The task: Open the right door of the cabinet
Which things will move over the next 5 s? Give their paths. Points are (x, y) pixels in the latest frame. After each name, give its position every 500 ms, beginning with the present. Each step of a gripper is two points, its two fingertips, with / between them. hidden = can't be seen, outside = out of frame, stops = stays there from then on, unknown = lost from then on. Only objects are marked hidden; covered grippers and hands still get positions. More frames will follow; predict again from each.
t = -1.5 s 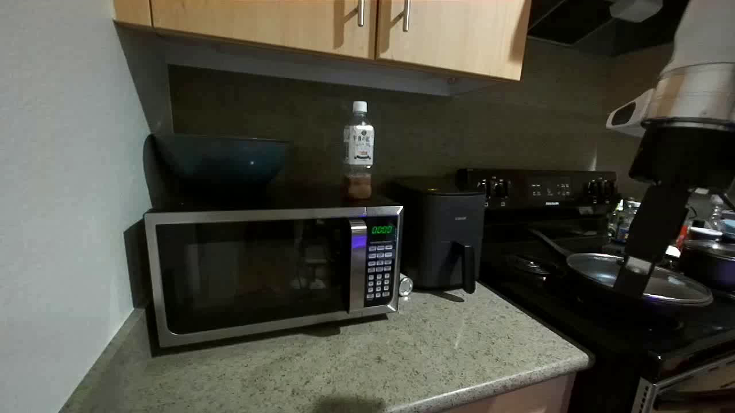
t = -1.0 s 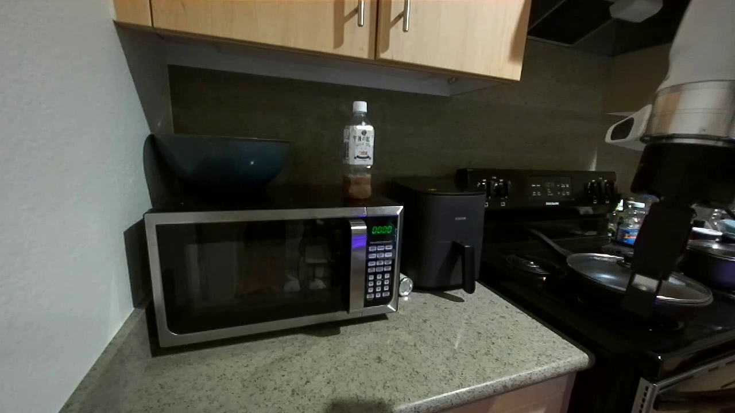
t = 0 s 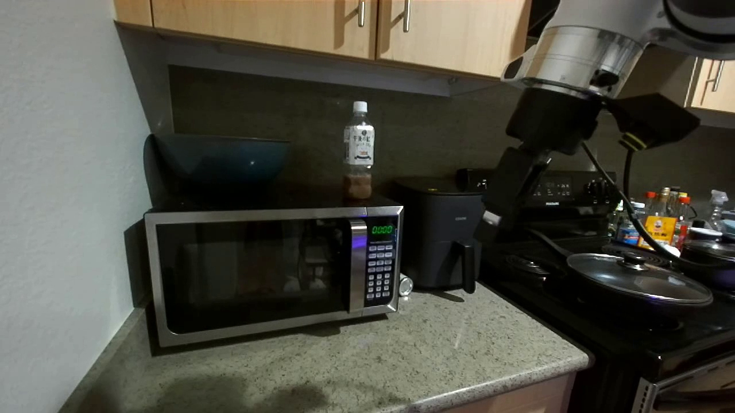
black two-finger gripper: (479, 235)/(487, 241) (440, 136)/(464, 145) (400, 37)/(442, 50) (399, 26)/(442, 38) (457, 3)/(499, 12) (462, 0)/(502, 8) outside outside outside outside outside

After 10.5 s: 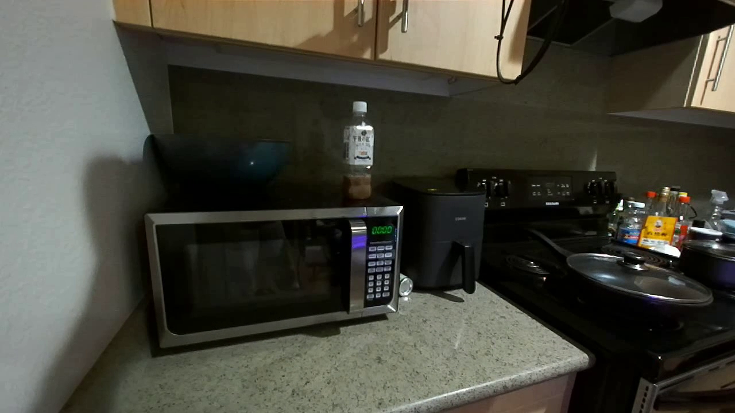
light wooden cabinet door: (454, 34) (457, 34) (460, 33) (461, 33) (465, 32) (473, 31) (481, 30) (493, 29) (512, 31) (516, 31) (545, 27)

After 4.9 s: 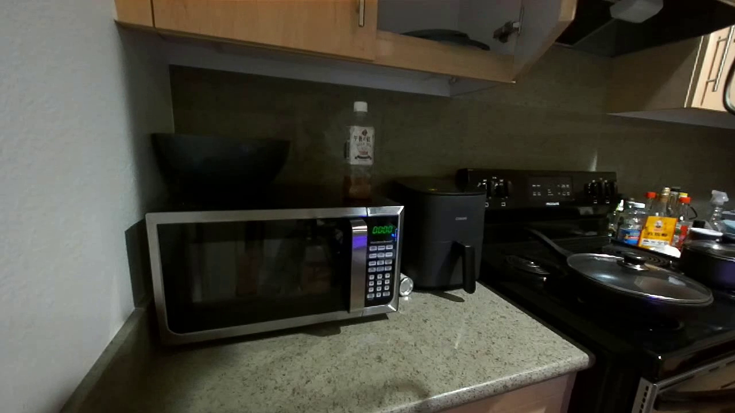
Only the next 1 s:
light wooden cabinet door: (541, 28) (572, 26) (577, 25)

